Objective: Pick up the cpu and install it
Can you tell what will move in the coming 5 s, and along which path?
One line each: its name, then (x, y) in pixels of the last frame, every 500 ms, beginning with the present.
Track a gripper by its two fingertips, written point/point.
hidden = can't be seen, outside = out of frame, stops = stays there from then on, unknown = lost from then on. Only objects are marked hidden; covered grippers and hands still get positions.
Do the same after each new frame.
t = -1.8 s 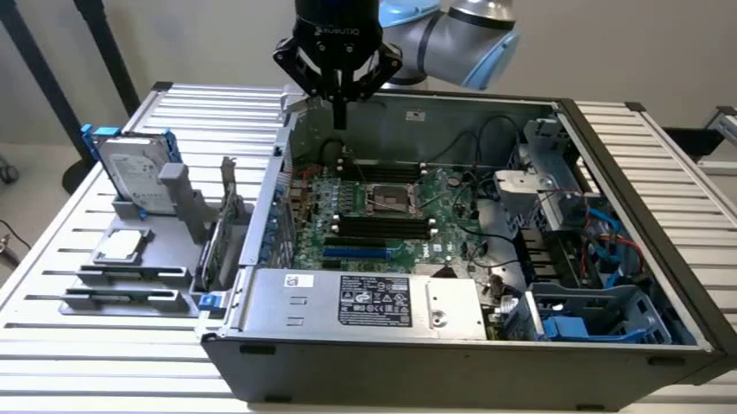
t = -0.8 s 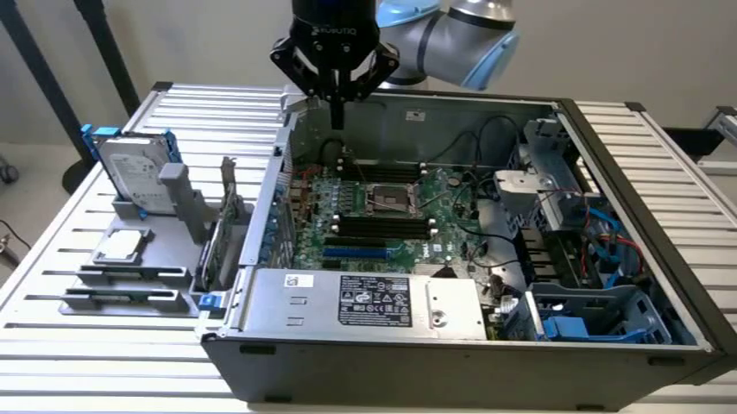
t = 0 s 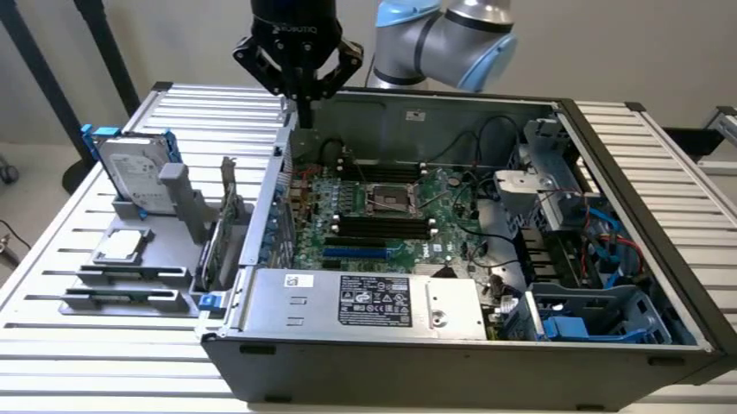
gripper: (309, 125)/(309, 125) (290, 124)/(289, 124) (270, 125)/(269, 125) (250, 125)/(250, 125) (231, 127)/(230, 127) (212, 128)/(211, 128) (192, 130)/(192, 130) (173, 132)/(173, 132) (154, 134)/(153, 134) (134, 136)/(134, 136) (115, 138)/(114, 138)

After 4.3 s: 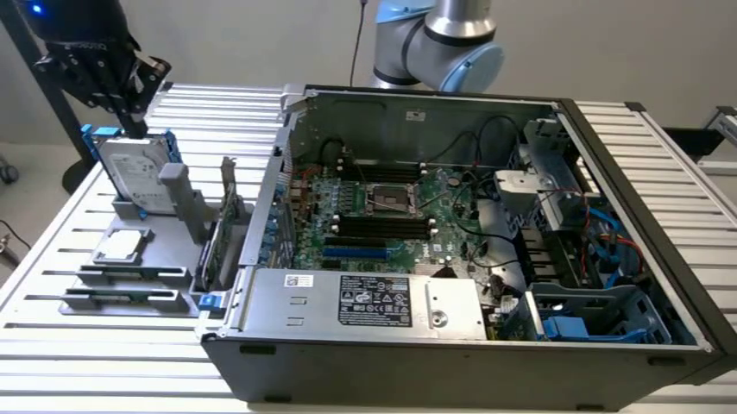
gripper: (142, 135)/(141, 135) (123, 137)/(122, 137) (103, 139)/(103, 139) (87, 141)/(87, 141) (87, 141)/(87, 141) (87, 141)/(87, 141) (90, 141)/(84, 140) (99, 141)/(75, 139) (106, 141)/(67, 138) (111, 146)/(65, 143) (113, 154)/(67, 150)

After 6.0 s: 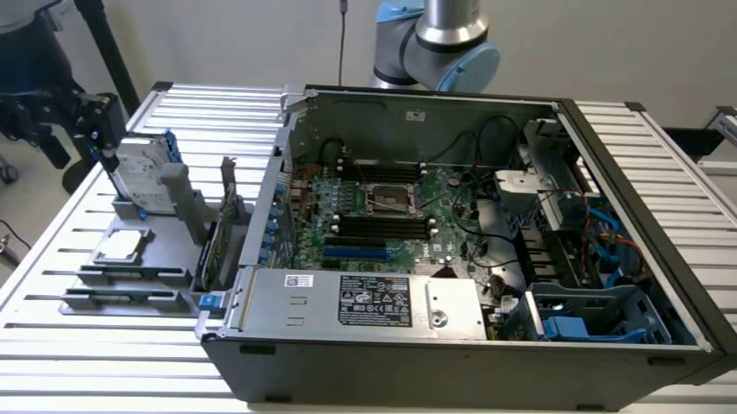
gripper: (112, 168)/(67, 164) (112, 174)/(66, 171) (112, 180)/(66, 177) (114, 185)/(68, 183) (116, 189)/(71, 189) (119, 194)/(74, 194) (122, 199)/(77, 199) (125, 203)/(81, 204) (127, 209)/(83, 209) (129, 215)/(86, 215) (131, 221)/(89, 221)

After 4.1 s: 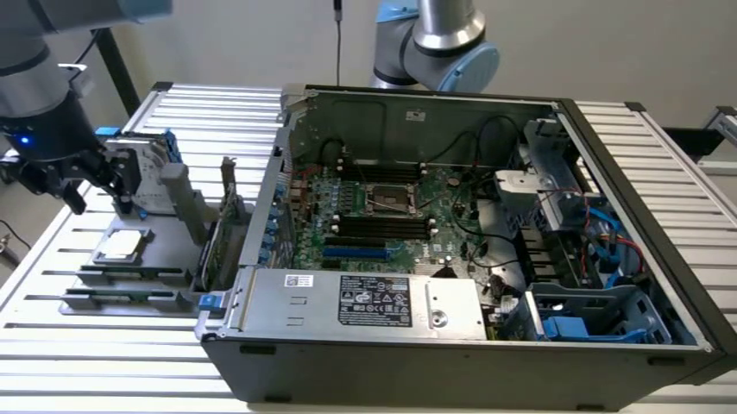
gripper: (127, 210)/(84, 211) (129, 216)/(87, 216) (131, 222)/(89, 222) (133, 228)/(92, 228) (136, 234)/(96, 233) (139, 238)/(99, 237) (141, 241)/(101, 240) stops

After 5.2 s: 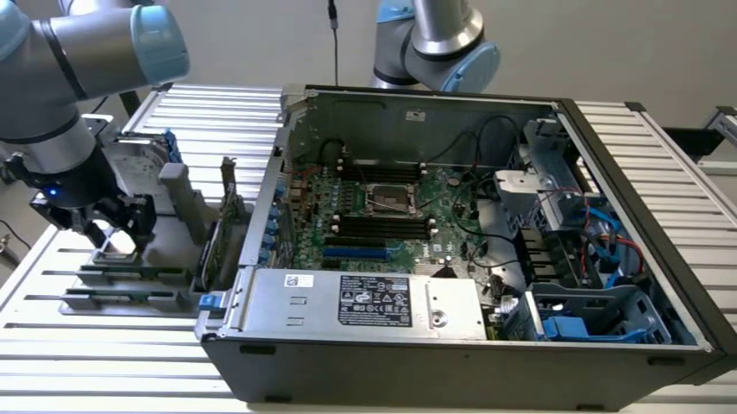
silver square CPU: (120, 245) (120, 245) (120, 245) (120, 245) (120, 245) (120, 245) (120, 245) (119, 244) (119, 241) (113, 233) (106, 223)
gripper: (143, 246)/(104, 244) (143, 246)/(104, 244) (144, 246)/(105, 244) (144, 246)/(105, 244) (143, 246)/(106, 244) (141, 246)/(109, 245) (141, 246)/(109, 245) (141, 246)/(109, 245) (139, 244)/(107, 243) (135, 238)/(103, 237) (129, 228)/(96, 227)

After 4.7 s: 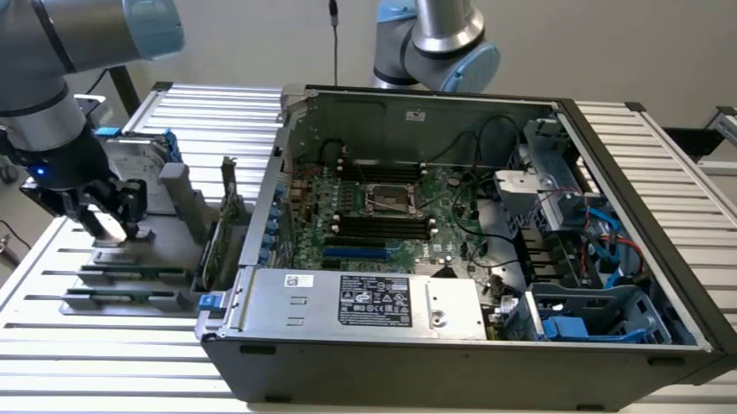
silver square CPU: (111, 230) (103, 219) (97, 207) (96, 196) (94, 185) (98, 173) (105, 160) (117, 147) (135, 141) (154, 139) (175, 137)
gripper: (133, 234)/(100, 233) (126, 224)/(93, 223) (120, 213)/(85, 211) (117, 202)/(81, 200) (119, 190)/(82, 188) (121, 177)/(82, 175) (130, 164)/(89, 161) (142, 151)/(101, 148) (159, 144)/(116, 141) (179, 143)/(137, 141) (200, 143)/(158, 141)

